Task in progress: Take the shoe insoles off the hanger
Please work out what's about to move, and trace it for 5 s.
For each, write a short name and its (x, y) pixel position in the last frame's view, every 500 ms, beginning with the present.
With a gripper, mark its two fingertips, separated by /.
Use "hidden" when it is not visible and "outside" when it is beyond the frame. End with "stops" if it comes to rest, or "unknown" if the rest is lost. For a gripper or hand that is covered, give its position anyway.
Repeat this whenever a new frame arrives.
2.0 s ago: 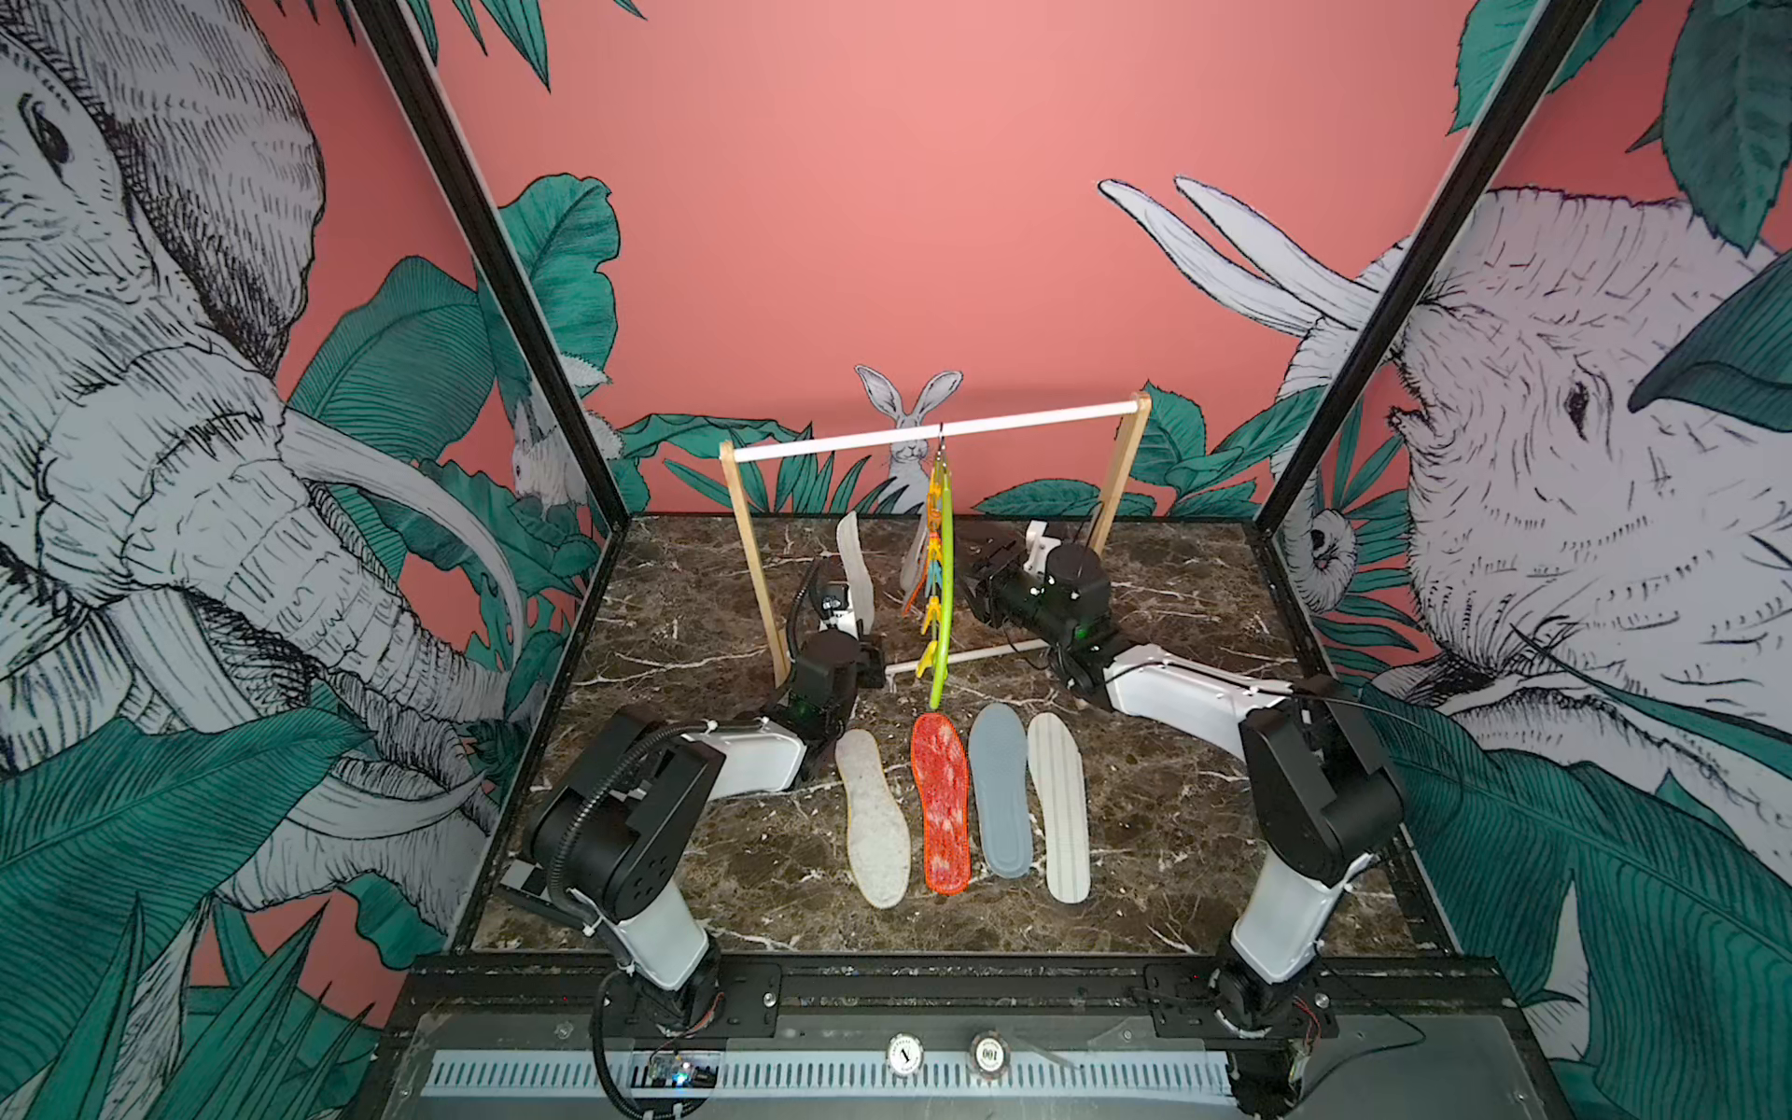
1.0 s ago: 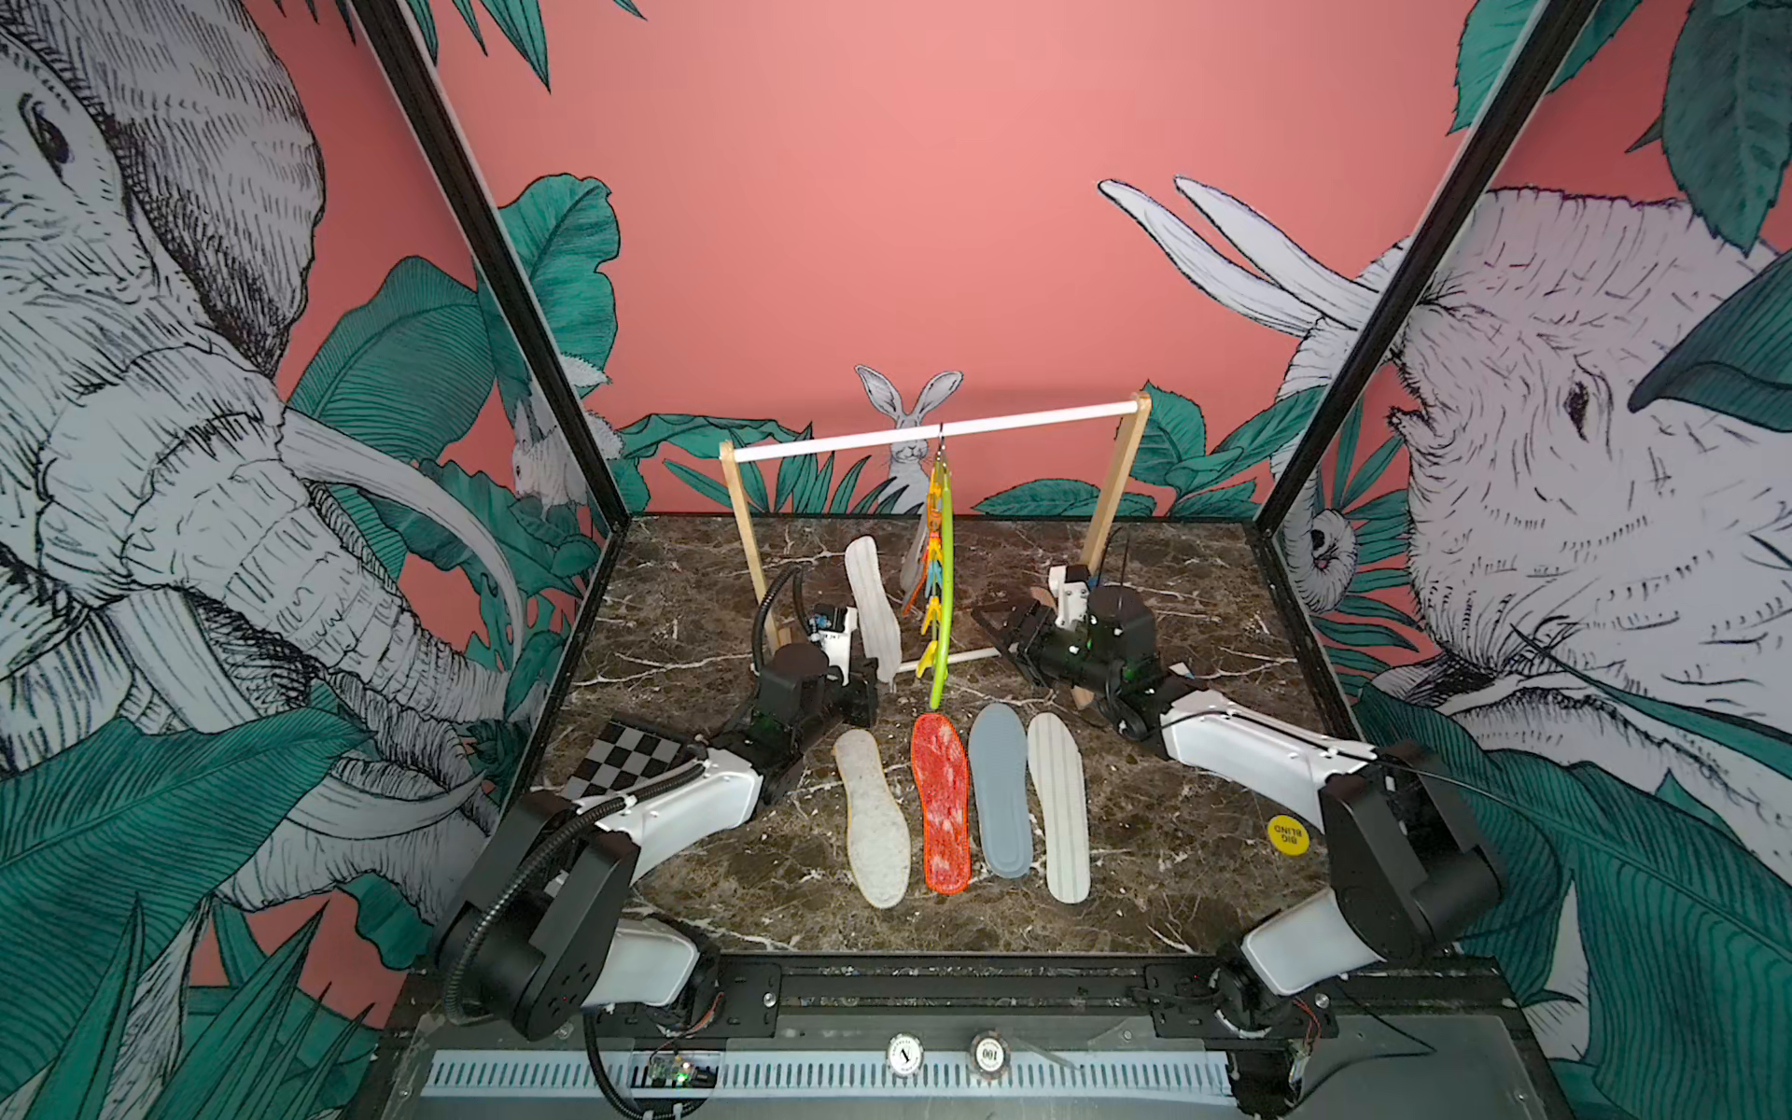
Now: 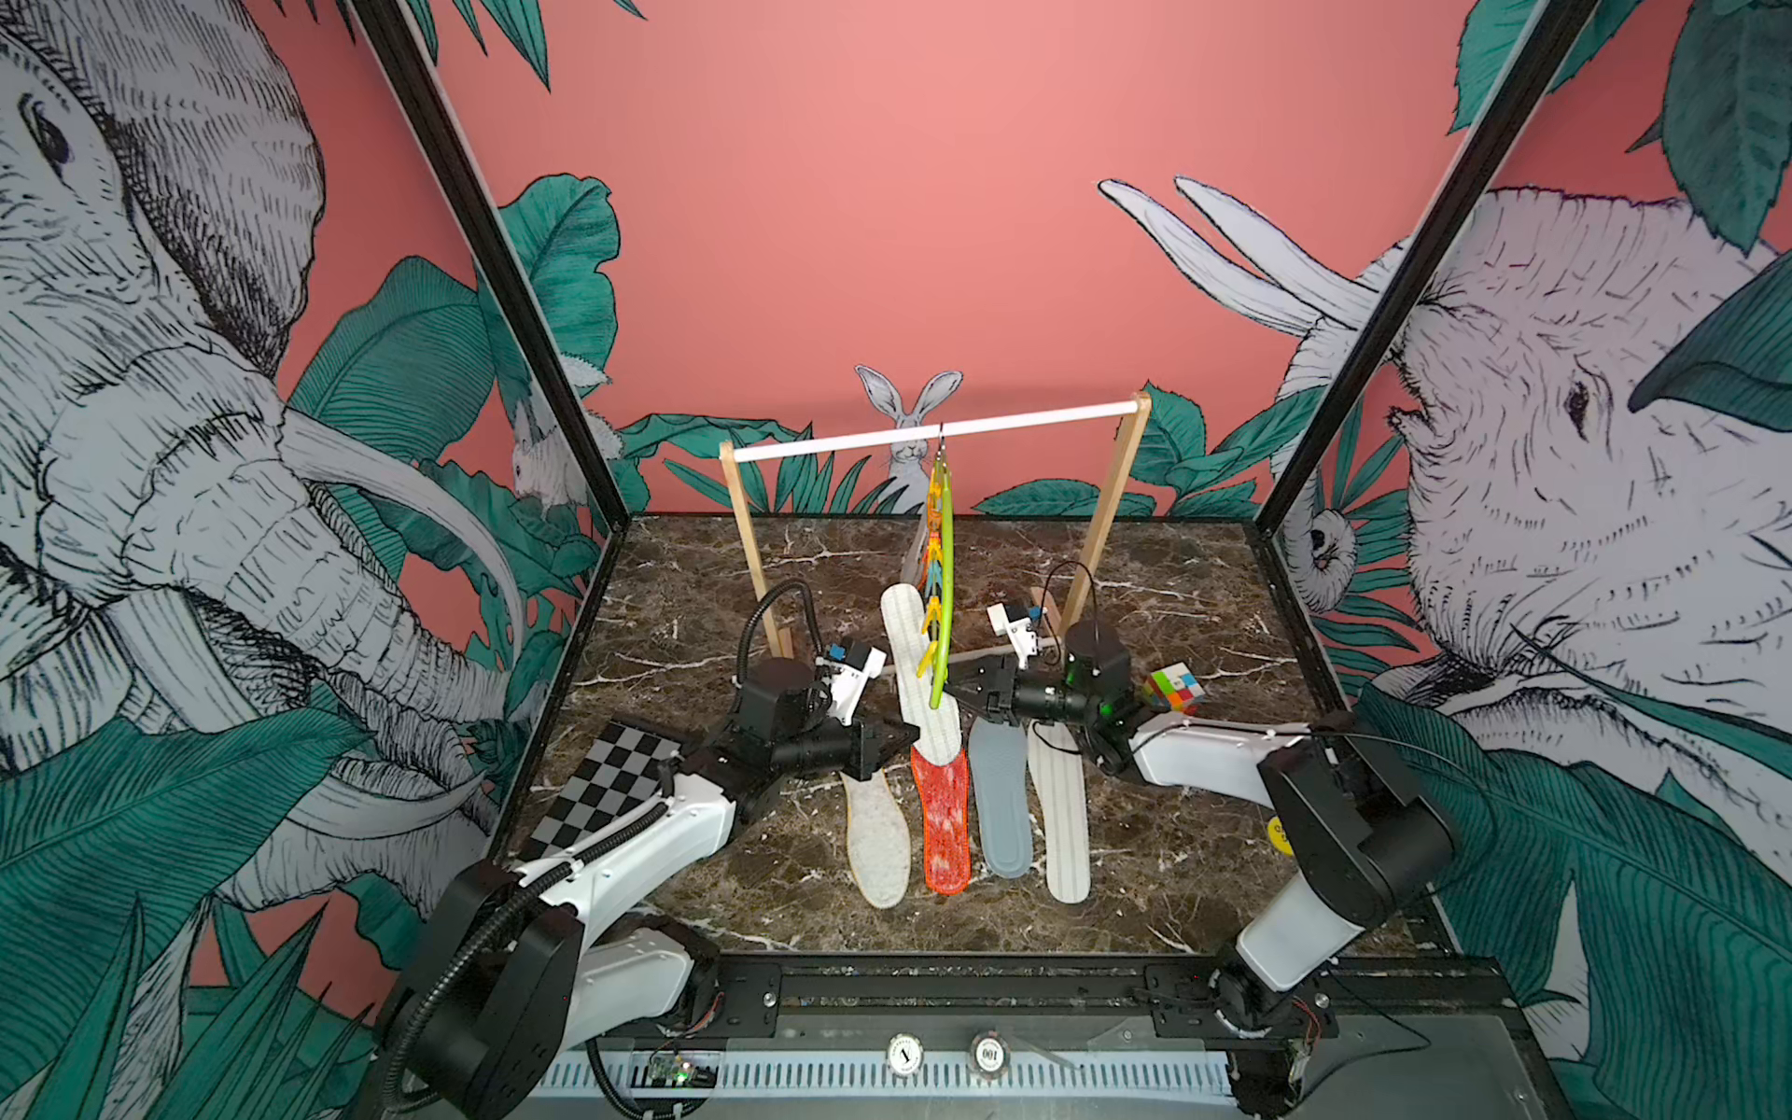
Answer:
white ribbed insole: (918, 675) (918, 685) (944, 712) (1010, 747) (1081, 777) (1107, 797) (1114, 806) stops
robot's left gripper: (917, 734)/(918, 735) (918, 739)/(919, 740) (862, 729)/(912, 741) (825, 722)/(882, 734) (831, 721)/(890, 735) (830, 716)/(890, 728) (830, 716)/(890, 728) (831, 716)/(892, 727) (832, 719)/(892, 729) (830, 718)/(891, 727) (832, 693)/(895, 707)
robot's right gripper: (934, 681)/(939, 687) (932, 688)/(933, 689) (948, 701)/(949, 702) (1026, 741)/(1028, 742) (1096, 774)/(1098, 775) (1119, 799)/(1122, 800) (1131, 809)/(1133, 810) (1137, 815)/(1139, 816) (1136, 815)/(1148, 822) (1132, 805)/(1162, 820) (1131, 752)/(1167, 773)

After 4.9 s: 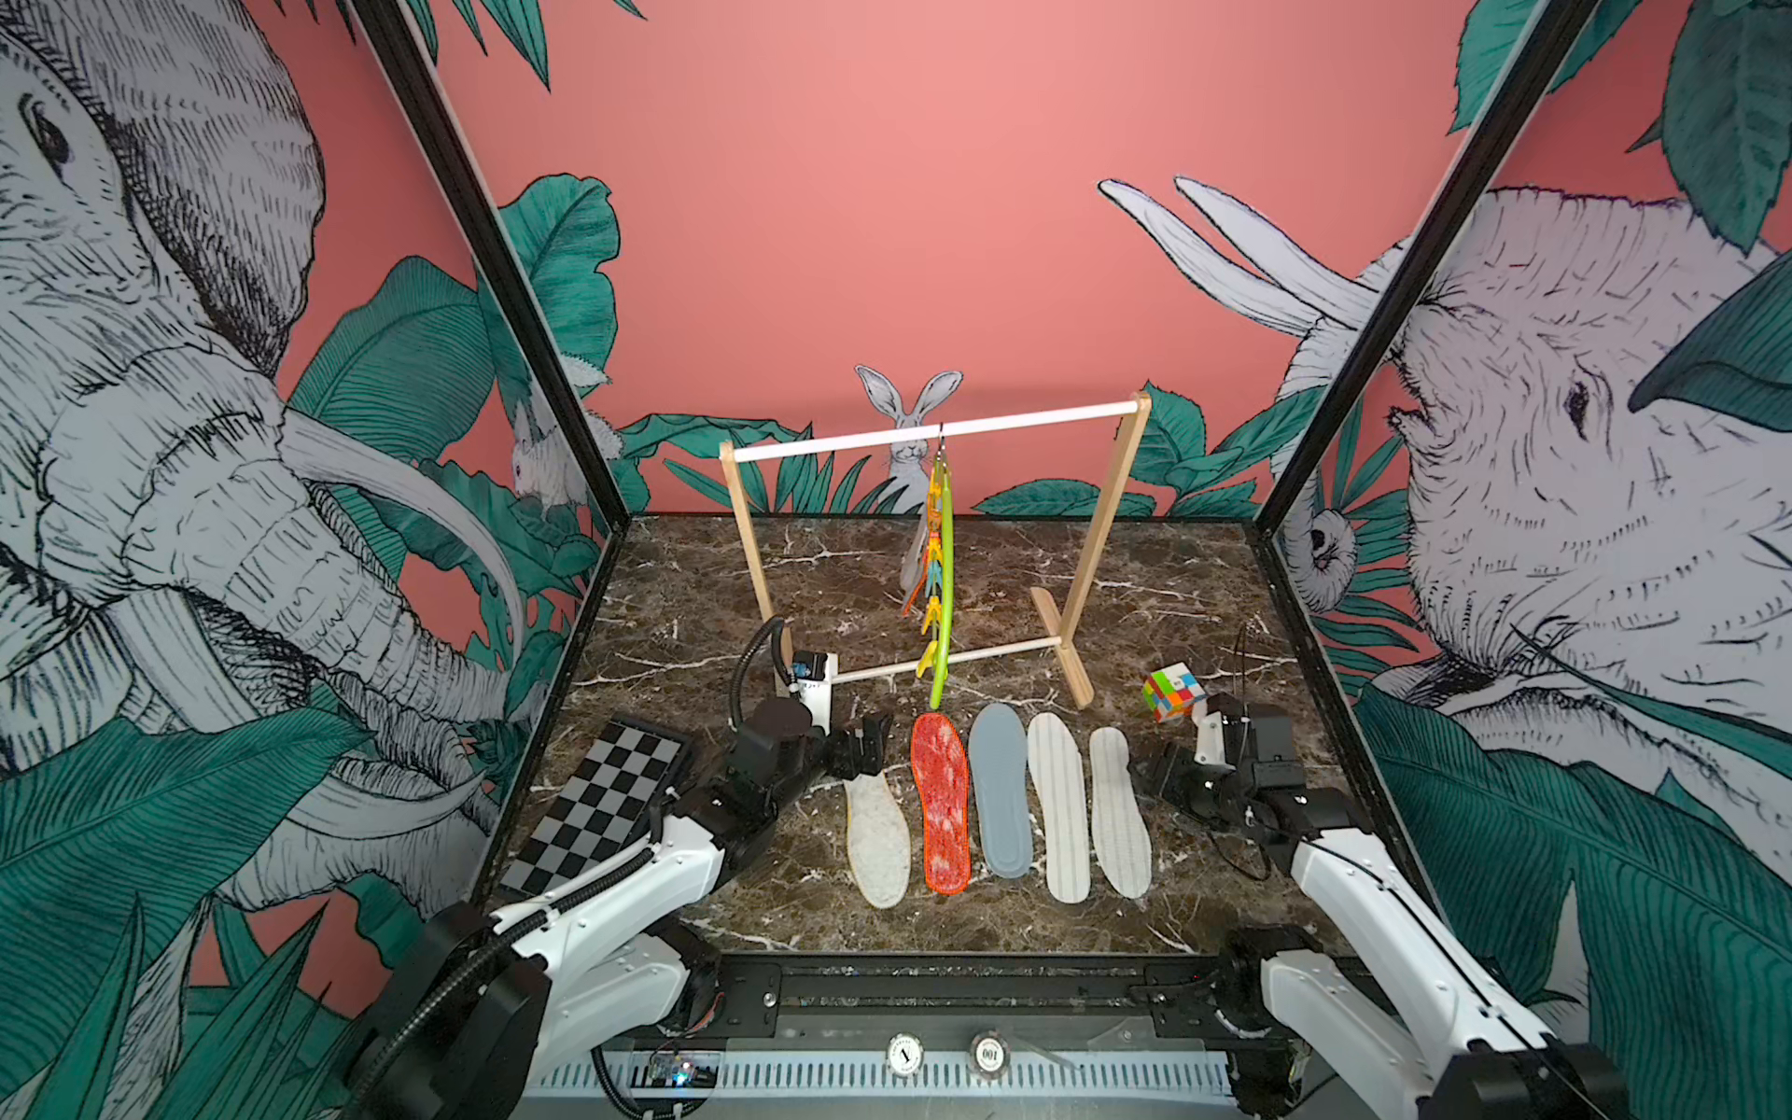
grey insole: (924, 538) (924, 538) (924, 538) (924, 538) (924, 538) (924, 538) (919, 538) (893, 543) (879, 546) stops
robot's left gripper: (827, 703)/(891, 714) (864, 648)/(922, 666) (895, 626)/(931, 636) (900, 597)/(927, 603) (908, 590)/(930, 594) (918, 586)/(929, 588) (914, 599)/(917, 599) (902, 607)/(905, 608) (899, 609)/(901, 610) (892, 614)/(895, 614) (882, 612)/(885, 613)
robot's right gripper: (1131, 766)/(1169, 787) (1107, 692)/(1137, 708) (1042, 686)/(1069, 695) (1040, 679)/(1066, 688) (1035, 677)/(1061, 688) (1032, 679)/(1057, 689) (1032, 678)/(1058, 689) (1025, 644)/(1046, 658) (1001, 594)/(1021, 613) (989, 557)/(1015, 574) (946, 539)/(970, 558)

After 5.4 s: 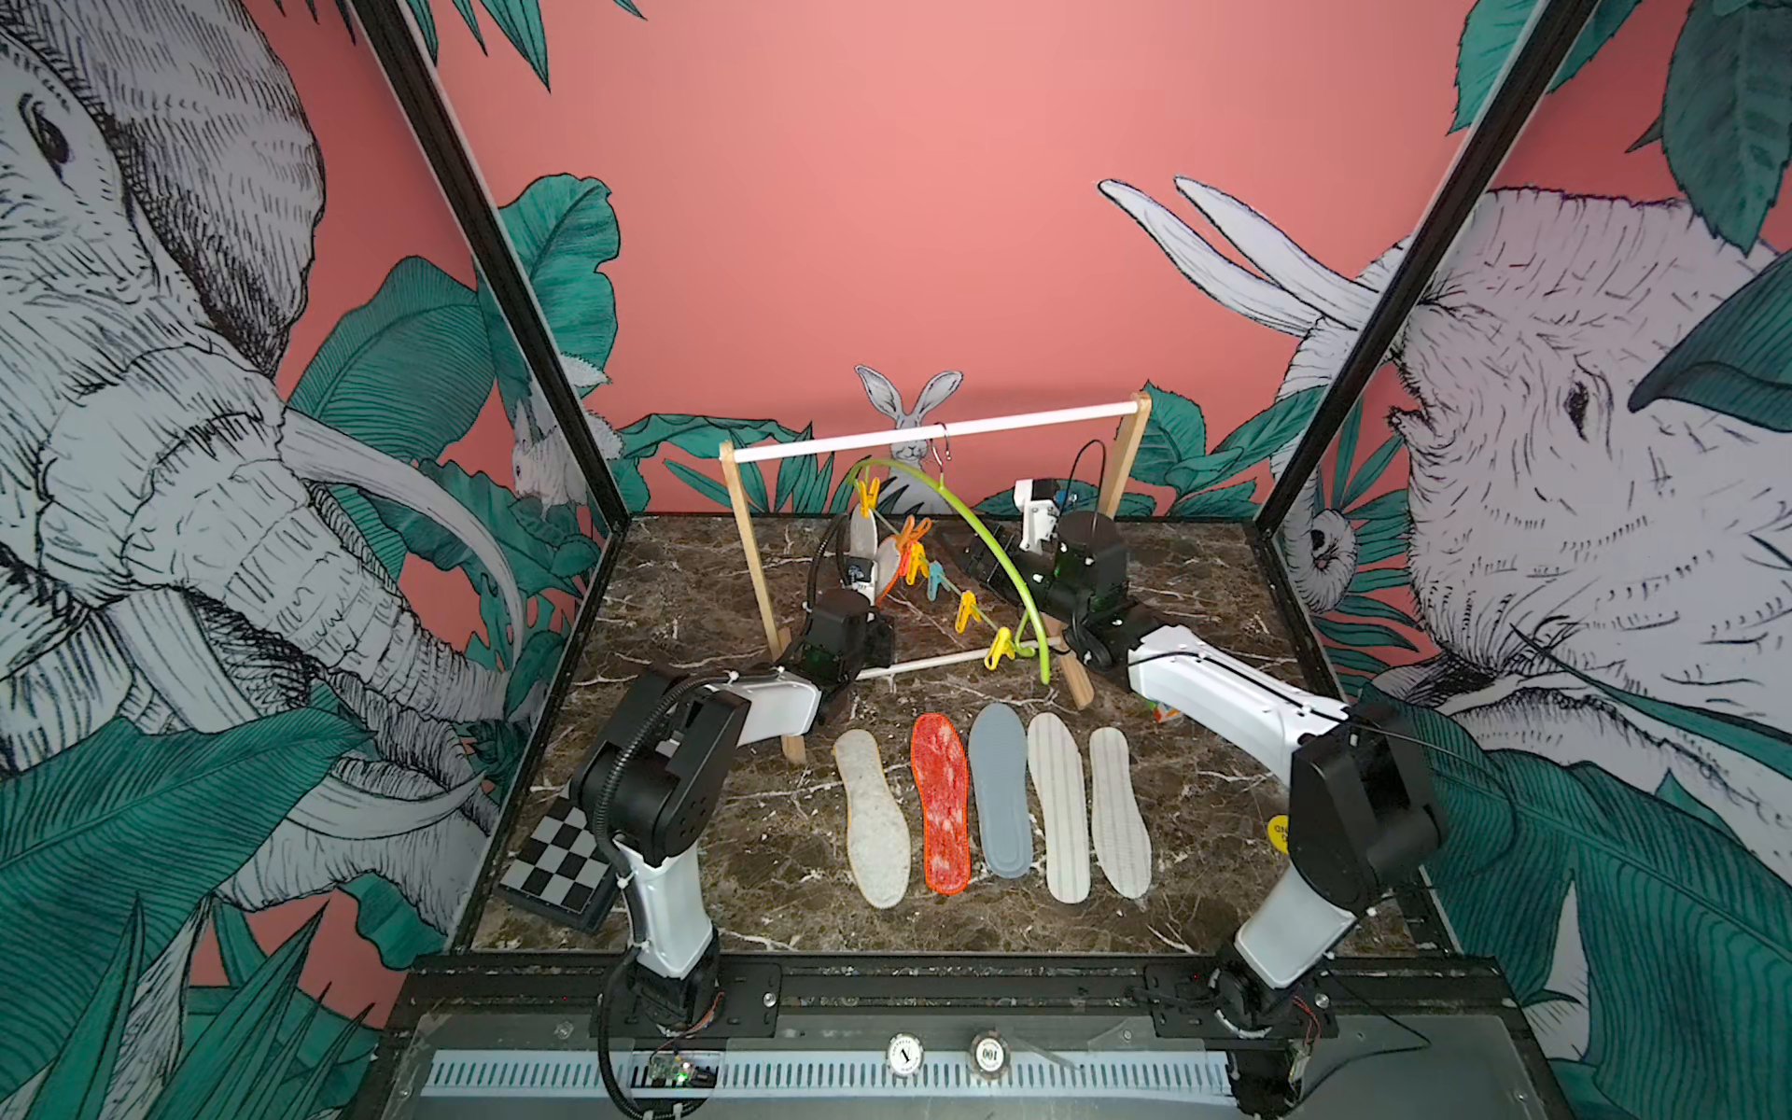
grey insole: (862, 543) (869, 539) (877, 532) (884, 533) (891, 534) stops
robot's right gripper: (935, 533)/(956, 552) (922, 517)/(946, 535) (915, 513)/(935, 529) (911, 511)/(933, 532) (907, 516)/(923, 534) (916, 515)/(931, 532) (922, 516)/(935, 531) (924, 518)/(933, 529) (924, 519)/(931, 528) (921, 514)/(934, 532) (934, 523)/(954, 548)

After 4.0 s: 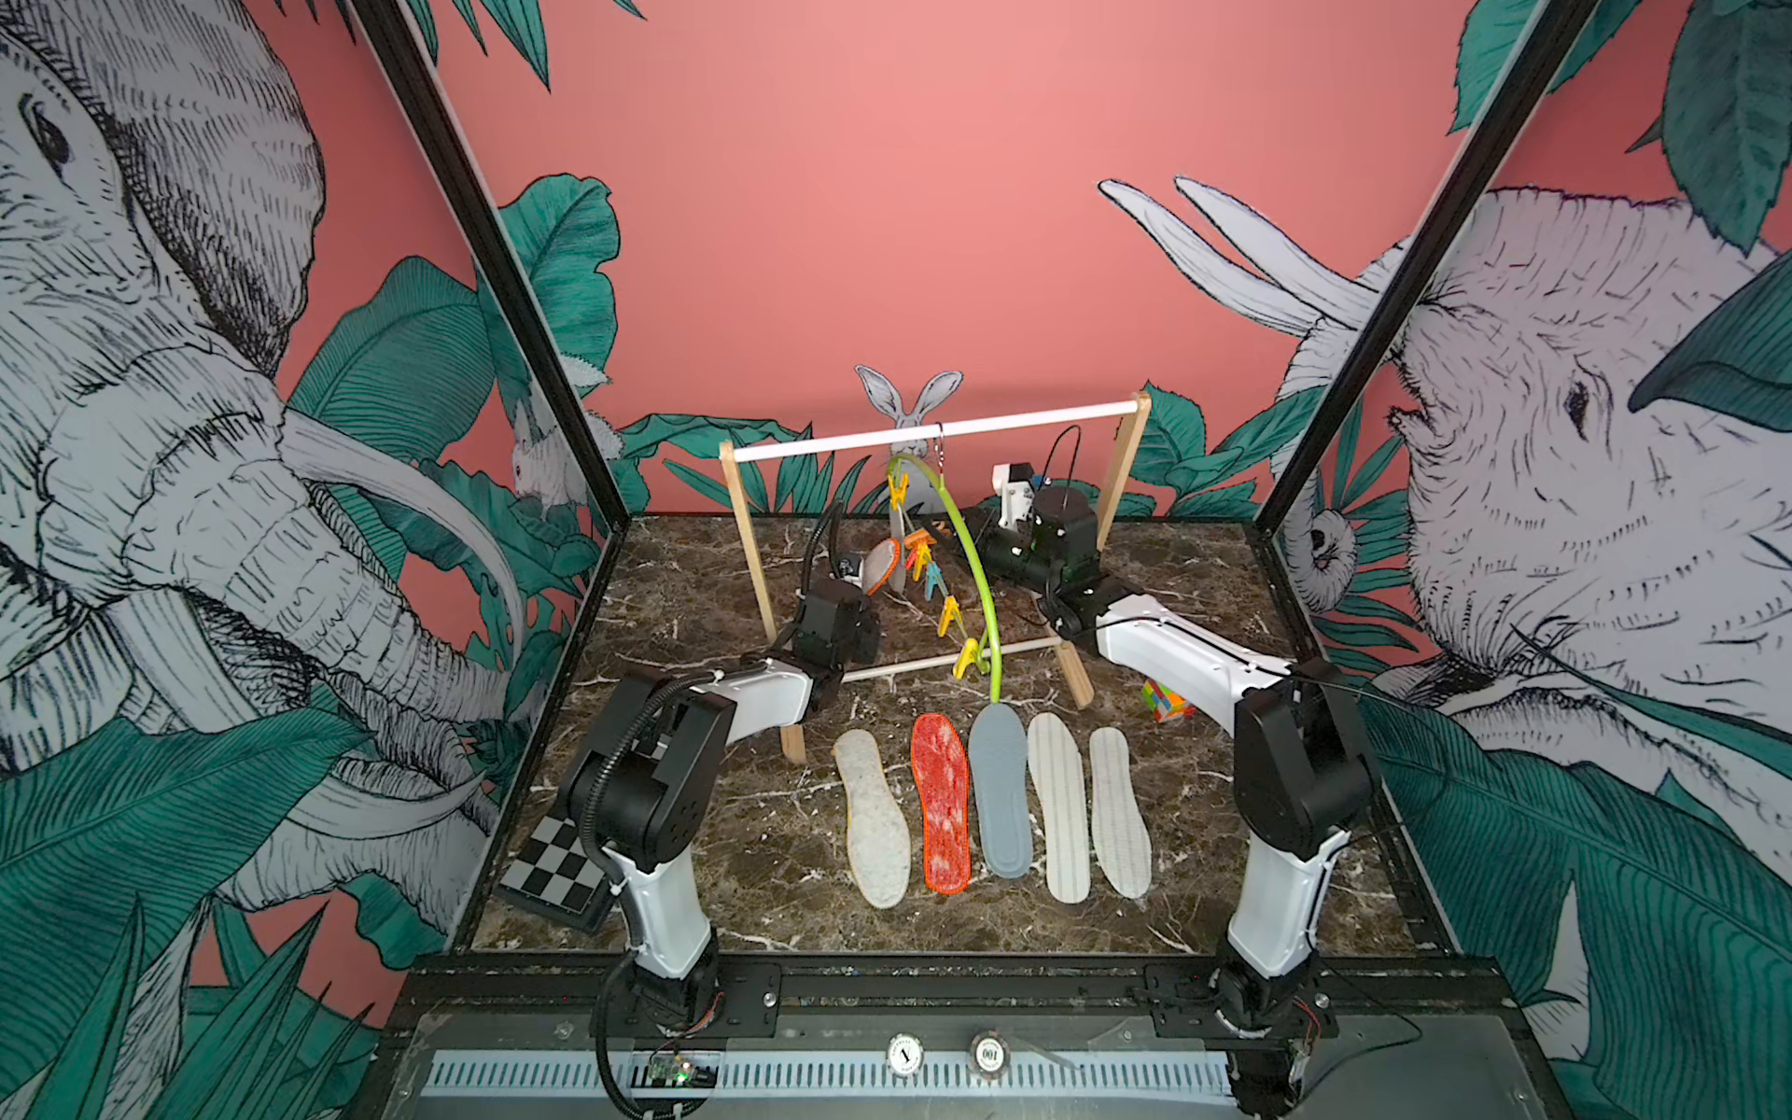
red patterned insole: (882, 568) (880, 570) (878, 572) (876, 574) (874, 599) (874, 627) (879, 640) (886, 643) (893, 630) stops
robot's left gripper: (852, 612)/(855, 613) (851, 615)/(854, 615) (857, 619)/(859, 620) (868, 613)/(870, 614) (875, 635)/(878, 636) (879, 659)/(881, 660) (892, 689)/(894, 690) (905, 697)/(906, 699) (923, 683)/(924, 686) stops
robot's right gripper: (924, 519)/(931, 528) (920, 514)/(934, 532) (936, 522)/(955, 548) (954, 540)/(975, 566) (976, 574)/(996, 597) (1001, 638)/(1020, 652) (1018, 687)/(1029, 681) (1040, 669)/(1042, 649) (982, 632)/(981, 621) (953, 630)/(950, 620) (944, 633)/(942, 625)

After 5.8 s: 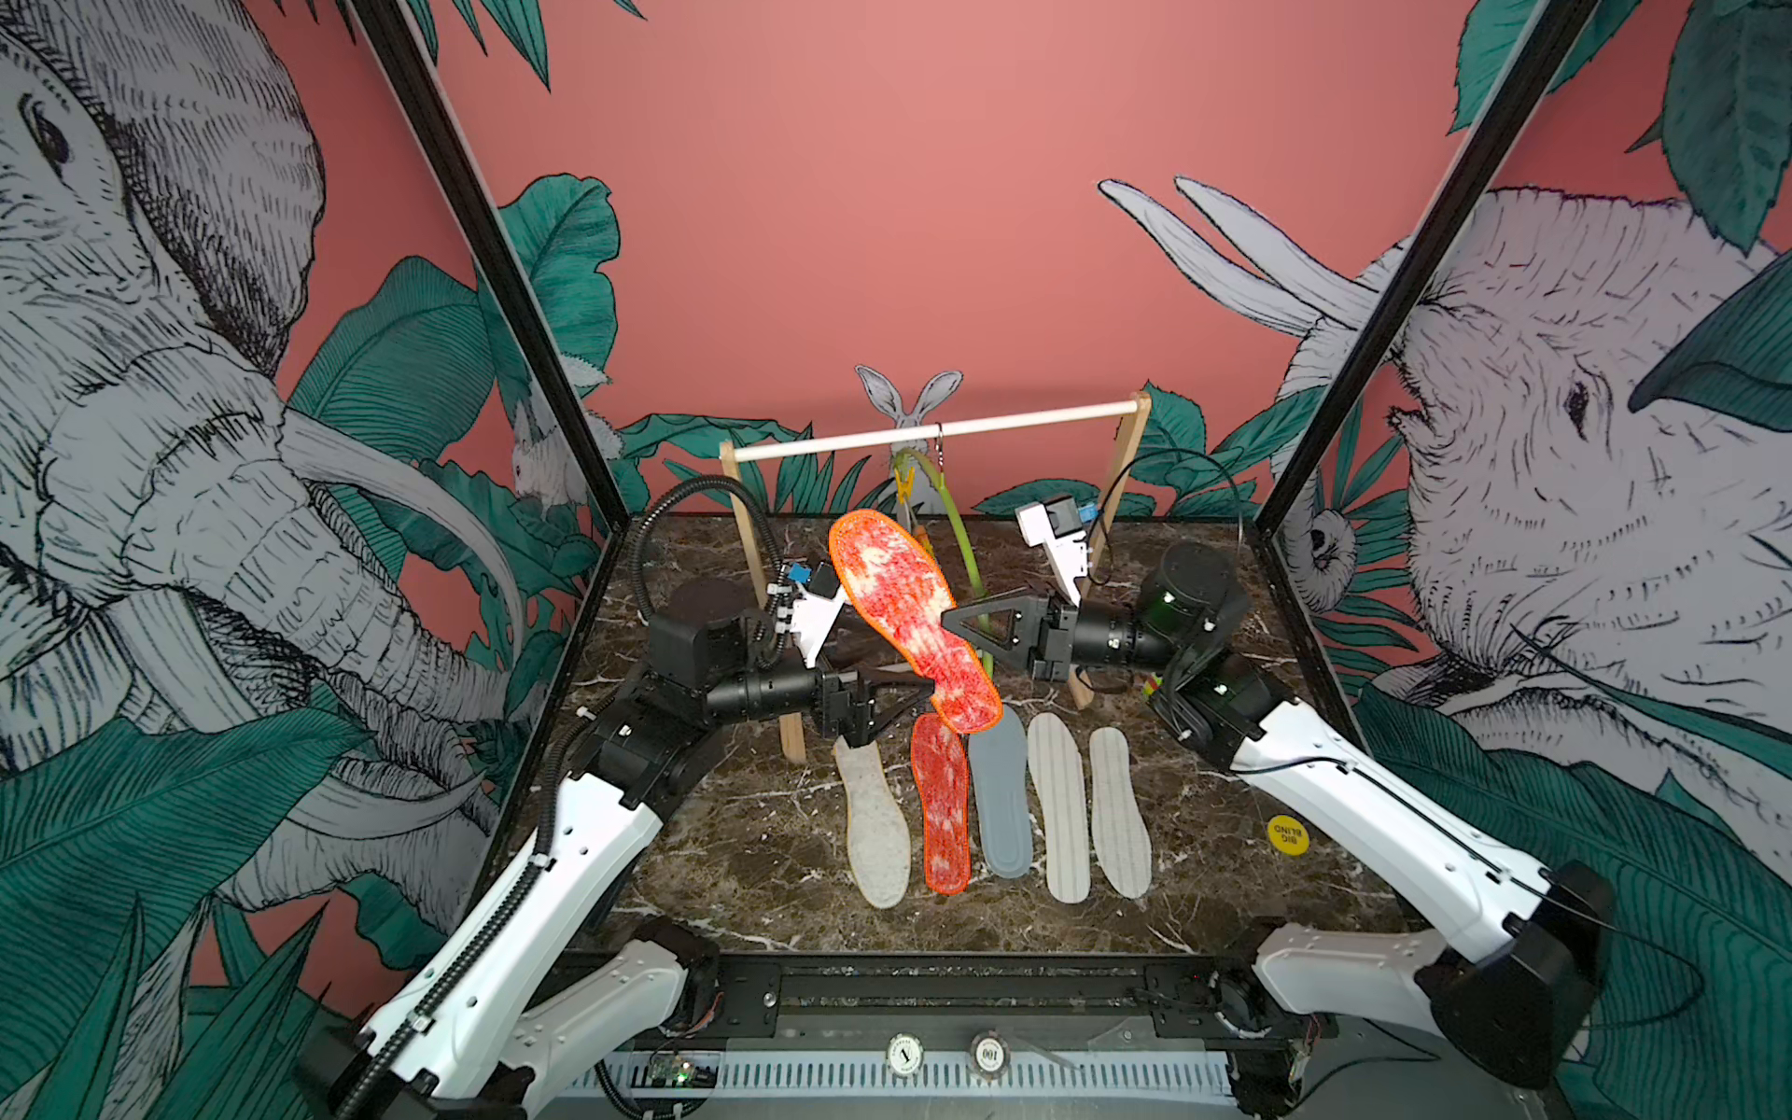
red patterned insole: (910, 616) (1036, 614) (1138, 631) (1145, 722) (1184, 806) stops
robot's left gripper: (897, 640)/(933, 688) (815, 619)/(878, 671) (750, 636)/(828, 660) (738, 658)/(816, 671) (750, 660)/(824, 672) (762, 658)/(833, 668) (763, 658)/(834, 669) (766, 659)/(836, 670) (786, 665)/(850, 680) (807, 656)/(865, 675) (853, 656)/(904, 673)
robot's right gripper: (942, 619)/(942, 618) (1082, 587)/(1083, 587) (1153, 626)/(1155, 627) (1158, 710)/(1160, 711) (1194, 791)/(1196, 793) (1205, 794)/(1208, 797) (1213, 793)/(1215, 796) (1207, 793)/(1221, 810) (1213, 761)/(1241, 796) (1180, 715)/(1205, 745) (1073, 680)/(1105, 694)

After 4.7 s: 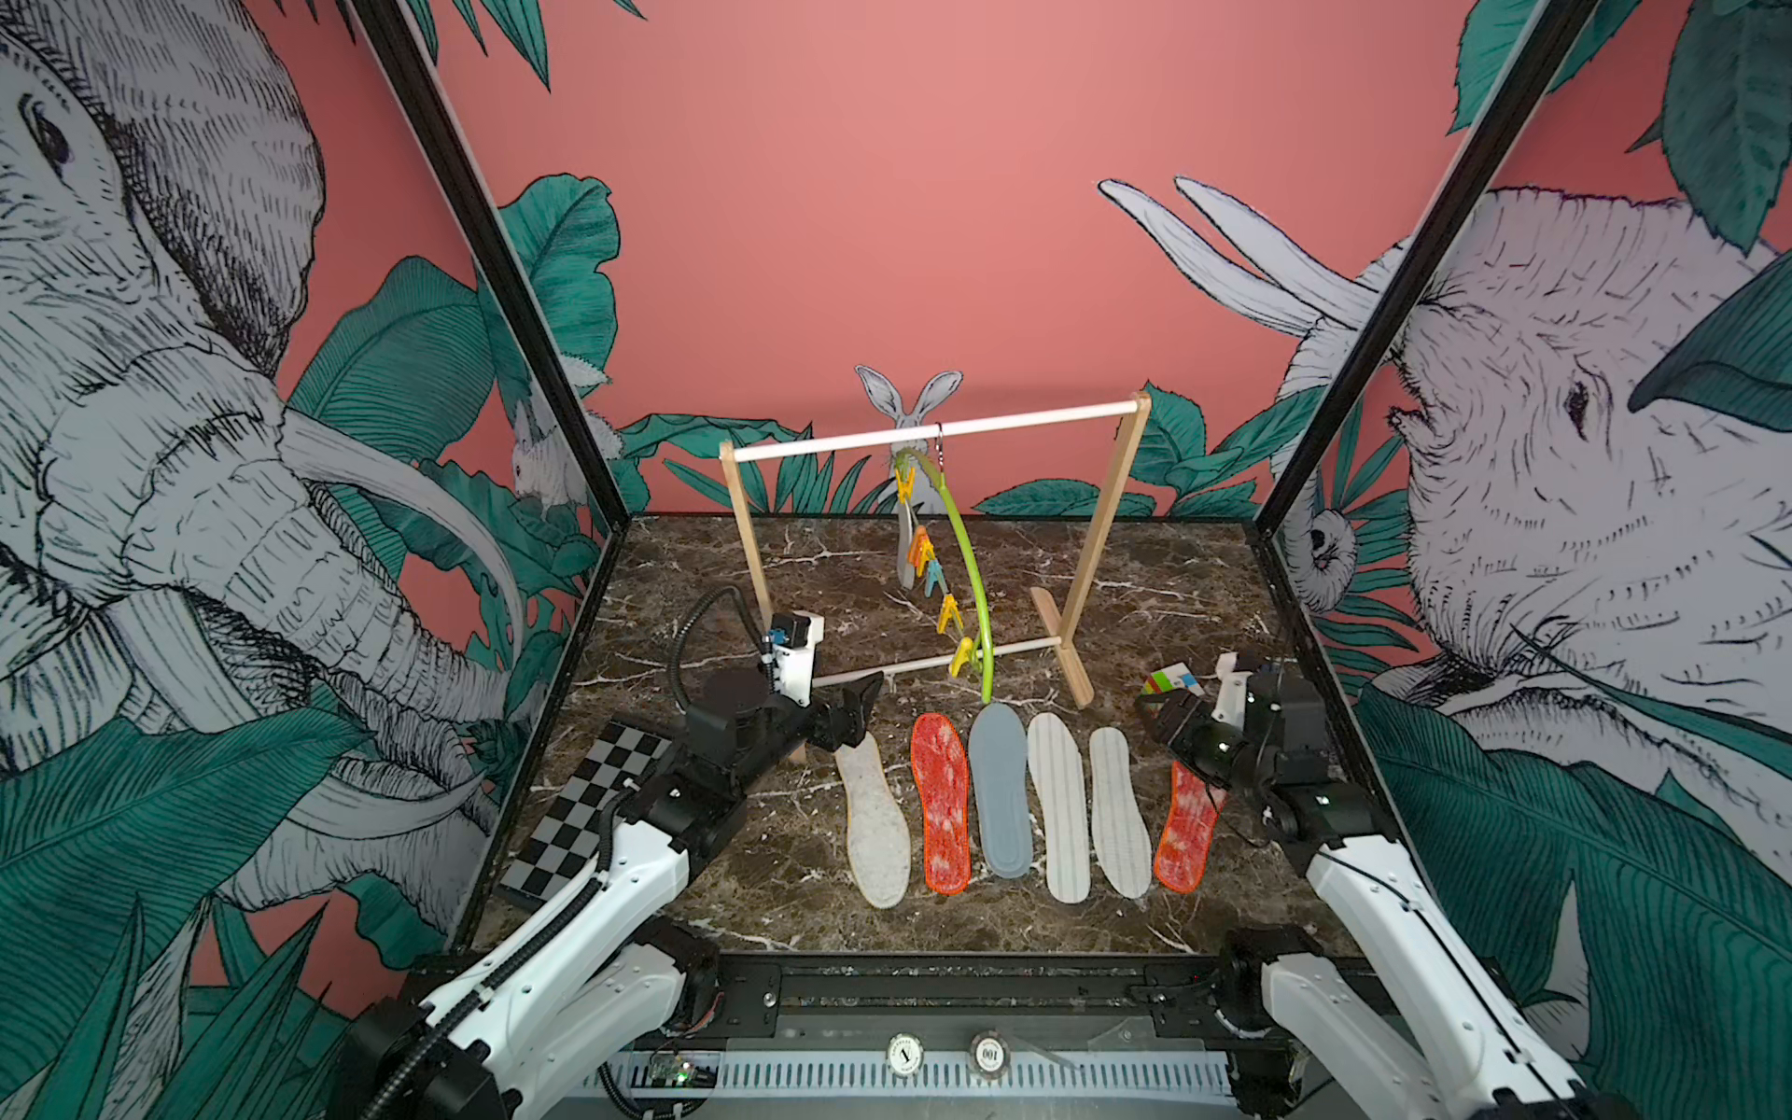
robot's left gripper: (826, 657)/(882, 678) (864, 655)/(914, 671) (871, 633)/(925, 645) (874, 612)/(930, 621) (876, 590)/(924, 593) (880, 573)/(922, 573) (885, 570)/(923, 569) (881, 572)/(899, 571) (872, 571)/(874, 571) (855, 565)/(881, 563) (849, 577)/(891, 573)
robot's right gripper: (1138, 702)/(1166, 725) (1036, 671)/(1070, 679) (1001, 650)/(1040, 650) (997, 636)/(1039, 633) (987, 635)/(1028, 632) (981, 638)/(1022, 636) (976, 640)/(1015, 640) (962, 615)/(997, 620) (951, 578)/(979, 590) (942, 537)/(967, 556) (947, 533)/(971, 555)

